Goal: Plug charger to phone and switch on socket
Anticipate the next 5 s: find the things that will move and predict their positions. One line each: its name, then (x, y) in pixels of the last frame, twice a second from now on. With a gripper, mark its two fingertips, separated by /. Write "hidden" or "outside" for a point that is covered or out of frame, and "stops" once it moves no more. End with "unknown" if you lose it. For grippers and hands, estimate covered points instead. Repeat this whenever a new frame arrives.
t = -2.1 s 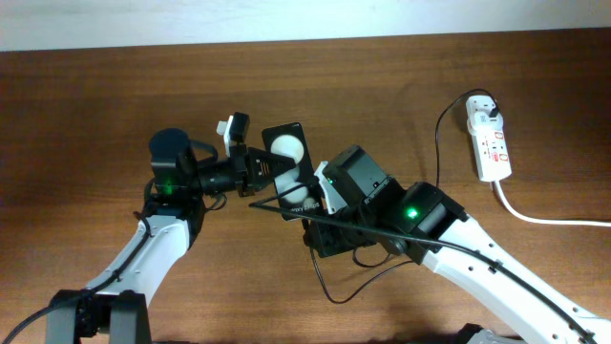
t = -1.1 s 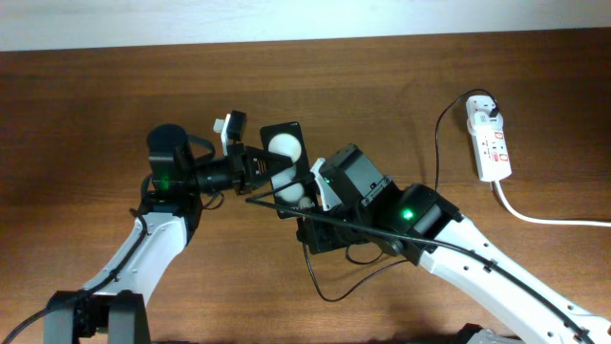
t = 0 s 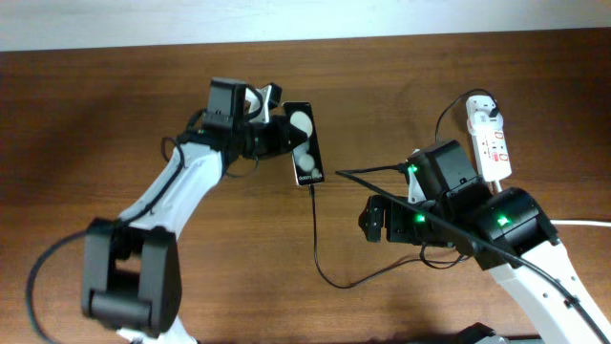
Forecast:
black smartphone: (304, 143) (322, 169) (319, 172) (315, 176) stops
black charger cable plug: (312, 190) (323, 211) (320, 213) (317, 216) stops
robot's left gripper: (305, 136)/(306, 136) (326, 162)/(327, 161) (320, 169)/(321, 168) (313, 171)/(323, 167) (306, 169)/(332, 159) (305, 168)/(334, 157) (303, 167)/(333, 157) (284, 168)/(319, 158) (183, 187)/(230, 178) (105, 256)/(172, 238) outside

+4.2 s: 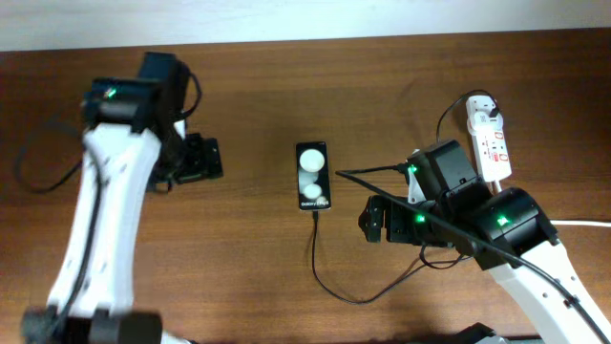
robot's left gripper: (159, 188)/(214, 176) (92, 310)/(160, 292) outside outside stops
robot's right gripper: (362, 222)/(411, 227) (362, 222)/(411, 227) (362, 222)/(411, 227) (382, 214)/(405, 216) (486, 162)/(486, 162) (511, 134)/(511, 134) (507, 128)/(508, 128) (503, 131)/(503, 131) (497, 136)/(497, 137) (490, 154)/(490, 154) (533, 139)/(533, 139)

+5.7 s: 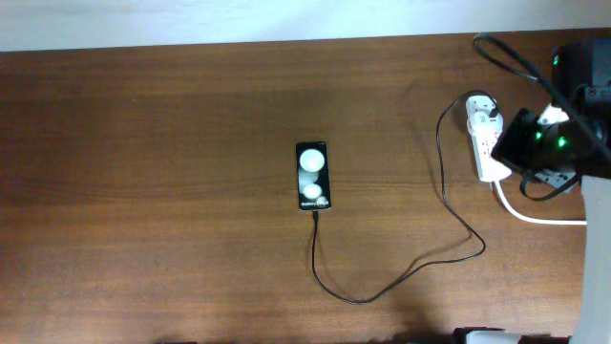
robot's left gripper: outside outside (97, 289)/(153, 266) (126, 231)/(173, 213) (138, 227)/(187, 214) stops
robot's right gripper: (510, 157)/(510, 158) (520, 182)/(520, 182) (537, 201)/(537, 201) (540, 221)/(540, 221) (541, 222)/(541, 222) (541, 222)/(541, 222) (541, 223)/(541, 223) (542, 228)/(547, 229) (509, 218)/(579, 239) (531, 271)/(605, 292) (523, 270)/(592, 279)

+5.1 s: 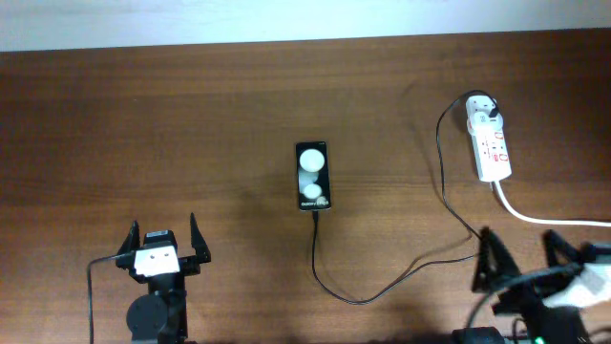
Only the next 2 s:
robot's right gripper: (492, 233)/(554, 238) (443, 202)/(494, 192) (429, 206)/(473, 203) (425, 210)/(476, 202) (425, 210)/(476, 202)

